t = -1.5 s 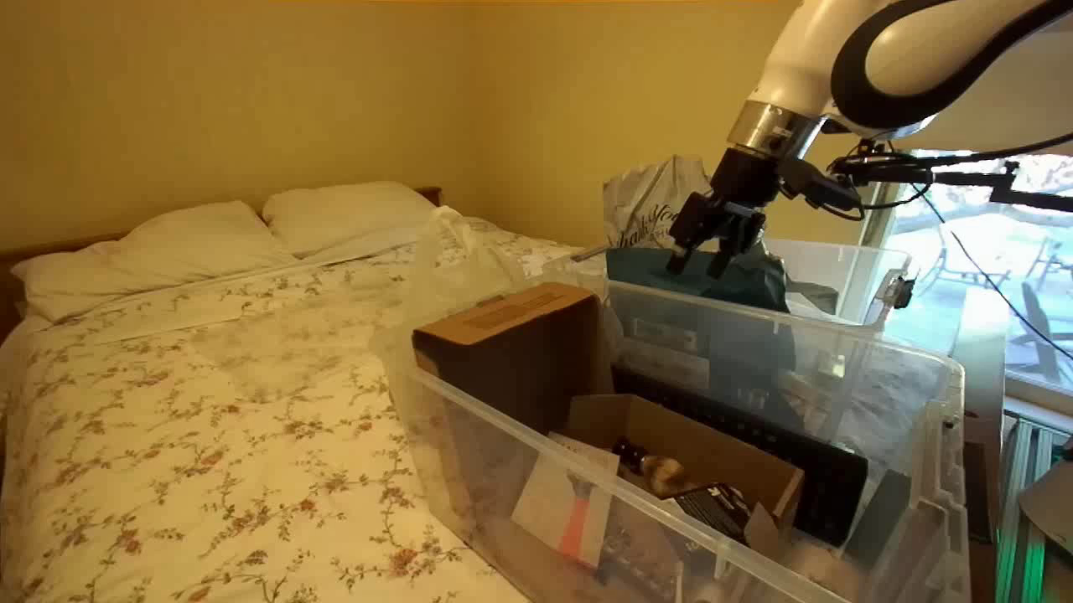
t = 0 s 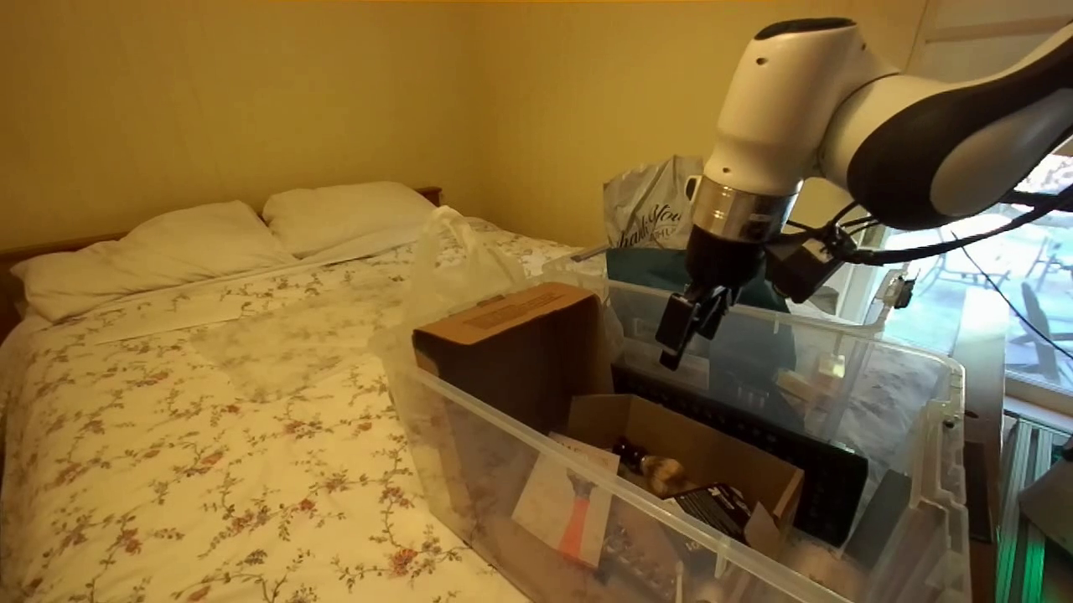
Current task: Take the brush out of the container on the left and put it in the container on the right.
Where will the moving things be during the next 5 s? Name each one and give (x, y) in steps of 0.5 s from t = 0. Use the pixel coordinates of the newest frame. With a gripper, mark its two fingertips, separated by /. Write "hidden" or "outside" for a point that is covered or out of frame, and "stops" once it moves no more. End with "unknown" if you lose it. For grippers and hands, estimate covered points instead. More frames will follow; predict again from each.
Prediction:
shaving brush with black handle: (650, 467) (650, 467) (650, 467) (650, 467) (650, 467) (650, 467) (650, 467) (650, 468) (649, 469) (649, 463) (661, 404)
gripper: (702, 336)/(668, 363) (698, 350)/(665, 381) (678, 386)/(646, 432) (657, 398)/(625, 446) (647, 426)/(621, 473) (640, 431)/(619, 481) (644, 432)/(623, 480) (642, 434)/(623, 475) (639, 445)/(627, 464) (634, 444)/(621, 465) (641, 371)/(623, 394)

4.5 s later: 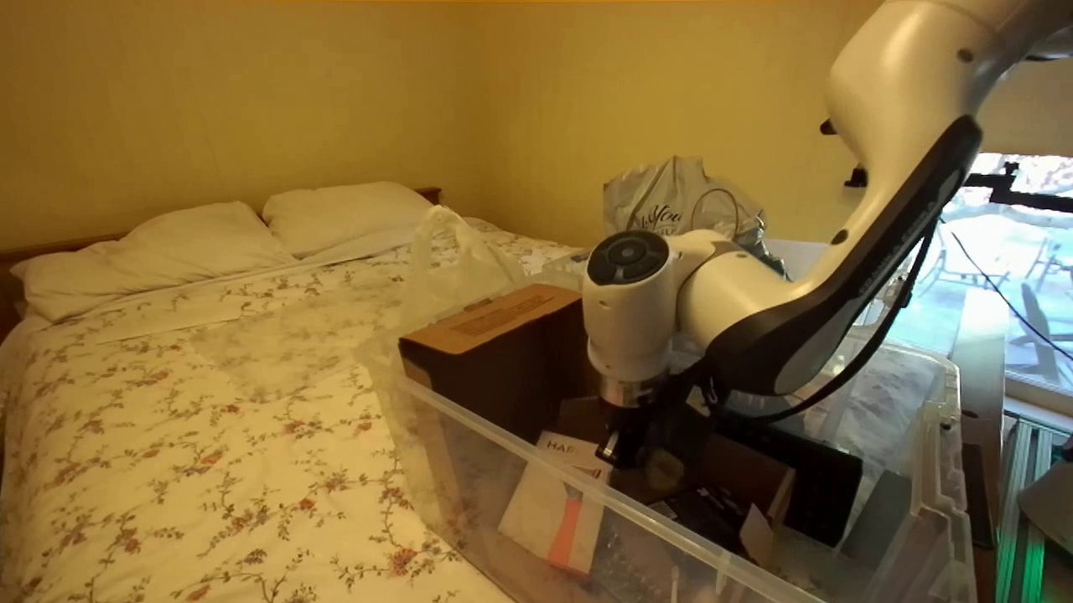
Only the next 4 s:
shaving brush with black handle: (649, 462) (660, 403) (659, 392) (676, 257) (671, 213) (660, 199) hidden hidden hidden
gripper: (635, 441)/(622, 463) (641, 366)/(623, 389) (637, 355)/(618, 377) (668, 229)/(643, 242) (671, 184)/(648, 192) (657, 182)/(636, 192) (652, 210)/(639, 220) (656, 214)/(626, 233) (665, 176)/(623, 193)

